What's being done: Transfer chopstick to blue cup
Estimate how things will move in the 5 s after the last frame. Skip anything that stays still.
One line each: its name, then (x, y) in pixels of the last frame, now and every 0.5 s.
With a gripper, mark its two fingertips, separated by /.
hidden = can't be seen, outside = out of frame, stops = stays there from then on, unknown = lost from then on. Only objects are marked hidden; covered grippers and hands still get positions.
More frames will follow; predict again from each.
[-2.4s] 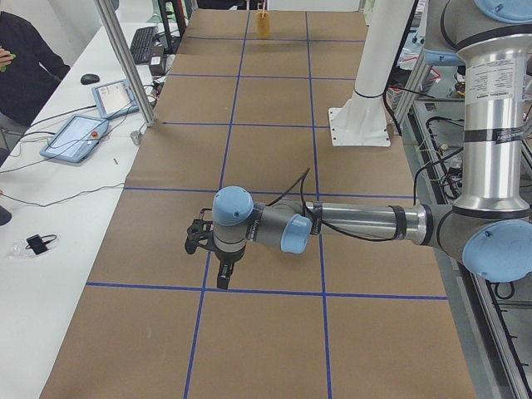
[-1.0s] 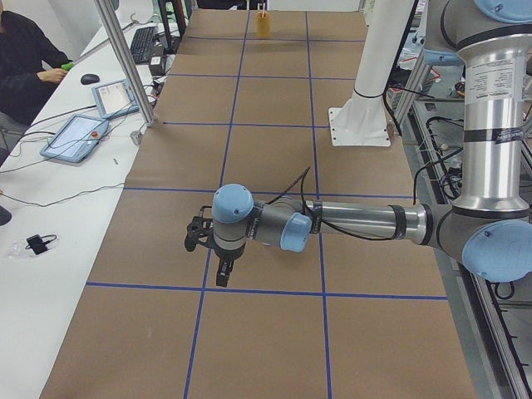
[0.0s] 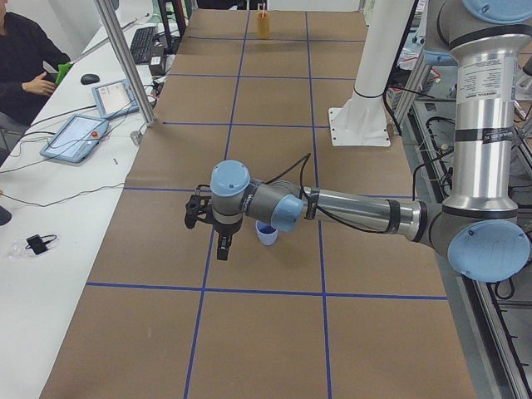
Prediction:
blue cup: (267, 233) (267, 233) (267, 233) (267, 233) (267, 233) (267, 233) (265, 228) (254, 204) (245, 174) (242, 126) (242, 115)
robot's left gripper: (224, 256)/(229, 229) (243, 241)/(244, 215) (254, 241)/(255, 216) (260, 245)/(260, 221) (264, 248)/(264, 224) (267, 249)/(267, 226) (267, 241)/(267, 236) (263, 222)/(263, 221) (241, 180)/(241, 179) (243, 128)/(243, 128) (249, 108)/(248, 107)

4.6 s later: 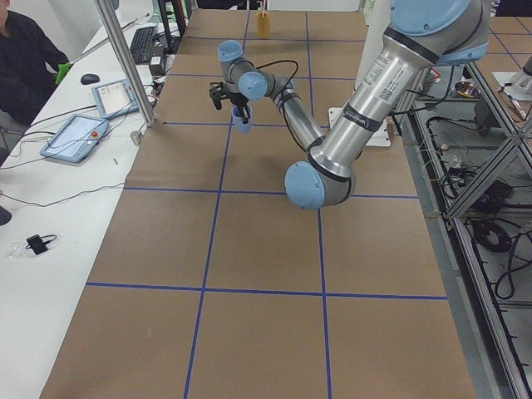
robot's left gripper: (245, 124)/(245, 123) (248, 108)/(248, 107) (248, 113)/(247, 112) (253, 116)/(252, 116) (250, 119)/(248, 116) (249, 113)/(243, 99) (248, 109)/(242, 95) (250, 112)/(244, 97) stops
robot's right gripper: (258, 6)/(260, 0) (257, 5)/outside (258, 6)/outside (257, 6)/outside (257, 6)/outside (259, 6)/outside (262, 4)/outside (266, 1)/outside stops

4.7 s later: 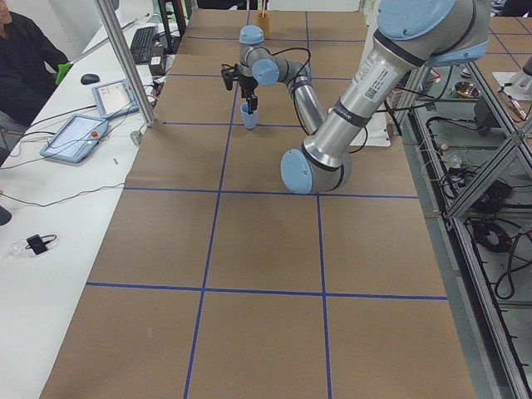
pink chopstick: (263, 17) (262, 13) (261, 10) hidden hidden hidden hidden (228, 12) (233, 24) (242, 46) (252, 68)
robot's left gripper: (250, 114)/(244, 99) (250, 114)/(244, 99) (251, 114)/(245, 99) (251, 115)/(245, 100) (251, 115)/(245, 100) (251, 115)/(245, 100) (248, 120)/(243, 104) (230, 133)/(229, 116) (218, 149)/(220, 131) (211, 163)/(214, 145) (209, 169)/(213, 150)
robot's right gripper: (267, 1)/outside (267, 1)/(266, 1) outside outside outside outside outside outside (249, 4)/(248, 3) (267, 33)/(266, 32) (268, 54)/(267, 53)

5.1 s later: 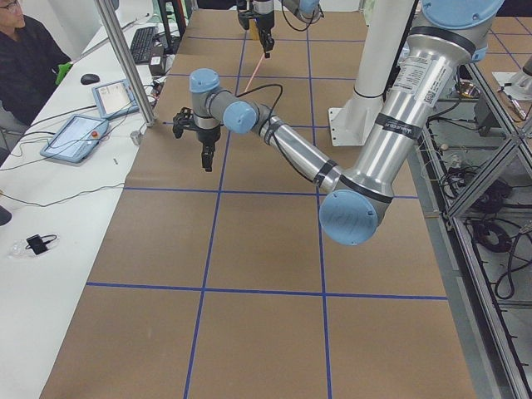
pink chopstick: (254, 73) (256, 81) (258, 88) (259, 96) (258, 101) (257, 106) stops
robot's left gripper: (209, 171)/(212, 152) (207, 175)/(211, 156) (206, 177)/(210, 158) (207, 179)/(210, 160) (207, 179)/(210, 160) (206, 179)/(210, 160) (204, 180)/(207, 161) (204, 186)/(208, 167) (204, 227)/(213, 204) (214, 257)/(220, 231) (226, 286)/(229, 258)
robot's right gripper: (267, 57)/(266, 57) (268, 65)/(267, 64) (272, 72)/(271, 71) (271, 80)/(270, 79) (270, 84)/(269, 83) (267, 80)/(261, 73) (250, 58)/(246, 49) (243, 47)/(241, 38) (246, 23)/(246, 15) (257, 7)/(258, 1) (265, 3)/outside

